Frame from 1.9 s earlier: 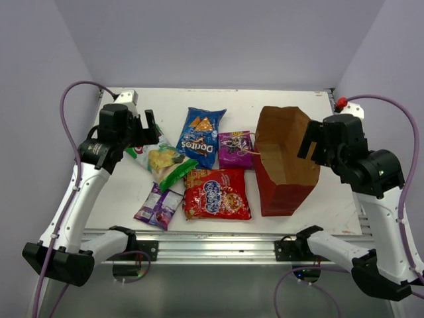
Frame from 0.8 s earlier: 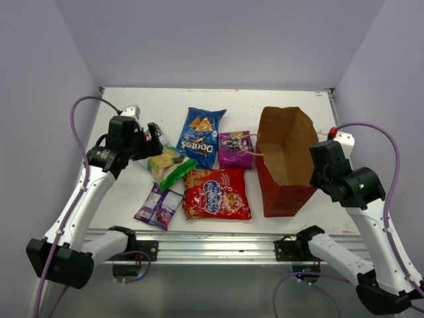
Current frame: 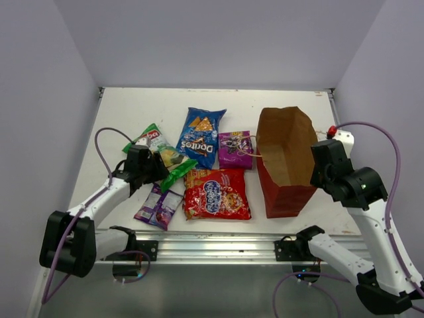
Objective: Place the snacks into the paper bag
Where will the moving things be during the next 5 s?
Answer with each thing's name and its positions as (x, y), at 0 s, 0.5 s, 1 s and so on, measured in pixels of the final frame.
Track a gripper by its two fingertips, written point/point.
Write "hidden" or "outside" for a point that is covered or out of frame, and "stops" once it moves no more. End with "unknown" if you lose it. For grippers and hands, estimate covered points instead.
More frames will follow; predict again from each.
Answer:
green and white Chuba chips bag: (160, 156) (173, 119) (224, 117) (291, 128) (303, 131) (278, 153) (282, 163) (280, 161) (278, 159) stops
red paper bag with brown interior: (288, 161) (287, 161) (288, 162) (289, 163) (295, 167) (287, 166) (289, 164) (286, 162) (282, 159) stops
robot's left gripper: (157, 176)/(168, 172) (169, 152)/(169, 152) (260, 113)/(260, 113) (291, 152)/(291, 152) (295, 162)/(295, 162) (272, 186)/(272, 186) (292, 156)/(300, 163) (219, 134)/(229, 136) (190, 181)/(209, 183) (184, 196)/(203, 195) (184, 203)/(201, 202)
robot's right gripper: (321, 176)/(321, 176) (322, 175)/(322, 175) (321, 175)/(321, 175) (323, 178)/(323, 178) (326, 183)/(326, 183) (321, 175)/(321, 175) (321, 174)/(321, 174) (313, 176)/(313, 176) (312, 170)/(312, 170) (314, 171)/(314, 171) (315, 172)/(315, 172)

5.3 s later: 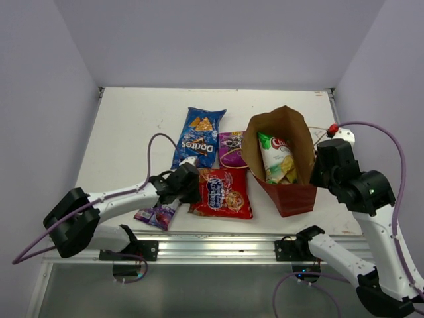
green and white Chuba chips bag: (278, 158) (284, 160) (289, 162) (288, 162) (288, 162) (288, 162) (288, 162) hidden (287, 163) (291, 166) (285, 166)
red Chips Ahoy cookie pack: (221, 193) (246, 160) (270, 127) (267, 118) (263, 123) (283, 137) (290, 153) (290, 166) (283, 172) (265, 172) (278, 199)
red paper bag with brown interior: (280, 160) (287, 161) (293, 161) (291, 163) (291, 164) (291, 164) (292, 164) (293, 164) (293, 168) (286, 173) (282, 177)
robot's left gripper: (200, 198)/(200, 198) (227, 129)/(227, 129) (269, 111)/(270, 111) (267, 89)/(267, 89) (261, 97)/(262, 97) (288, 113)/(288, 113) (292, 136)/(292, 136) (299, 154)/(299, 154) (303, 150)/(316, 165) (302, 113)/(317, 132) (242, 120)/(262, 130)
robot's right gripper: (316, 174)/(316, 174) (319, 175)/(319, 175) (320, 177)/(320, 177) (321, 178)/(321, 178) (320, 178)/(320, 178) (320, 178)/(320, 178) (320, 179)/(320, 179) (320, 179)/(320, 179) (320, 180)/(320, 180) (319, 181)/(319, 181) (318, 184)/(318, 184)

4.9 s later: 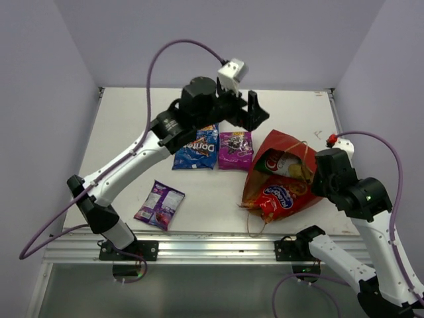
green and white Chuba chips bag: (285, 166) (285, 166) (285, 166) (285, 164) (286, 161) (287, 158) (280, 152) (275, 150) (274, 154) (278, 155) (281, 159)
red Chips Ahoy cookie pack: (278, 199) (278, 199) (278, 199) (276, 196) (271, 189) (267, 182) (261, 176) (258, 174) (256, 175) (262, 174) (260, 165)
red paper bag with brown interior: (282, 177) (282, 177) (282, 177) (282, 174) (282, 168) (282, 162) (275, 158) (270, 156) (268, 156) (272, 157) (272, 156)
robot's left gripper: (247, 103)/(268, 114) (222, 182)/(240, 190) (237, 183)/(253, 191) (244, 189)/(259, 197) (253, 183)/(253, 183) (264, 152)/(264, 152) (247, 134)/(247, 134) (249, 127)/(249, 127) (245, 128)/(246, 128) (254, 126)/(256, 126) (273, 105)/(275, 105)
robot's right gripper: (318, 184)/(318, 184) (318, 184)/(318, 184) (318, 184)/(318, 184) (317, 184)/(317, 184) (316, 186)/(316, 186) (313, 182)/(313, 182) (302, 180)/(302, 180) (294, 186)/(294, 186) (295, 195)/(295, 195) (302, 192)/(302, 192) (303, 186)/(303, 186)

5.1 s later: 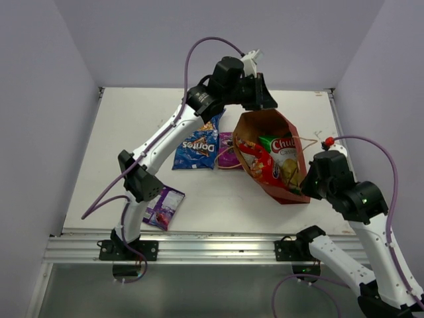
red Chips Ahoy cookie pack: (260, 162) (260, 162) (260, 161) (260, 161) (260, 160) (265, 151) (264, 153) (259, 159) (253, 163) stops
robot's left gripper: (274, 105)/(276, 105) (230, 132)/(237, 132) (223, 144)/(230, 144) (236, 155)/(238, 155) (230, 159)/(236, 160) (242, 140)/(243, 140) (254, 134)/(255, 134) (248, 142)/(255, 142) (222, 127)/(229, 127) (192, 121)/(201, 118) (217, 133)/(227, 129)

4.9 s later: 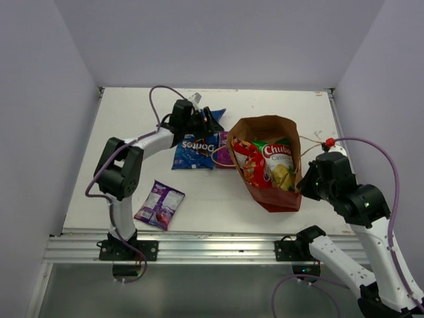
magenta candy pouch: (233, 150) (233, 150) (232, 150) (225, 145) (227, 122) (263, 105) (282, 128) (280, 137) (282, 146) (286, 163) (286, 163)
blue Doritos bag: (199, 138) (198, 139) (198, 139) (194, 140) (187, 139) stops
red paper bag with brown interior: (266, 162) (266, 162) (266, 162) (267, 162) (268, 162) (268, 162) (269, 163) (272, 165) (275, 166) (280, 169) (279, 169)
robot's left gripper: (213, 134)/(223, 130) (224, 140)/(235, 138) (215, 141)/(227, 139) (228, 143)/(228, 143) (212, 106)/(212, 106) (267, 96)/(268, 96) (276, 122)/(276, 122) (269, 136)/(269, 136) (285, 146)/(285, 146) (287, 161)/(302, 167) (203, 101)/(229, 101)

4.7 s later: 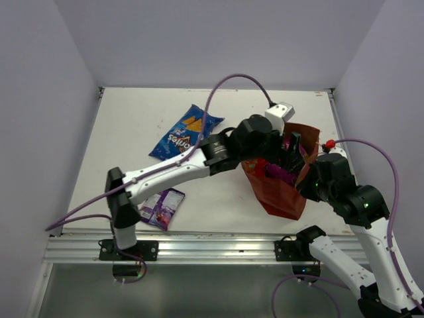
magenta candy pouch: (286, 163) (286, 162) (286, 162) (286, 162) (286, 162) (286, 162) (289, 163) (292, 165) (295, 167) (300, 171) (302, 172)
blue Doritos bag: (187, 138) (187, 138) (187, 138) (192, 132) (194, 129) (242, 114) (267, 141) (282, 149) (285, 151) (286, 162) (284, 164)
red paper bag with brown interior: (280, 169) (279, 169) (279, 169) (279, 169) (279, 169) (279, 169) (278, 168) (279, 169) (281, 171) (284, 173) (286, 174)
robot's left gripper: (279, 145)/(301, 157) (158, 125)/(182, 121) (161, 133)/(182, 137) (168, 139)/(186, 143) (178, 144)/(178, 144) (228, 86)/(229, 86) (265, 133)/(266, 133) (285, 145)/(286, 146) (288, 147)/(288, 147) (278, 167)/(278, 168) (269, 159)/(284, 170)

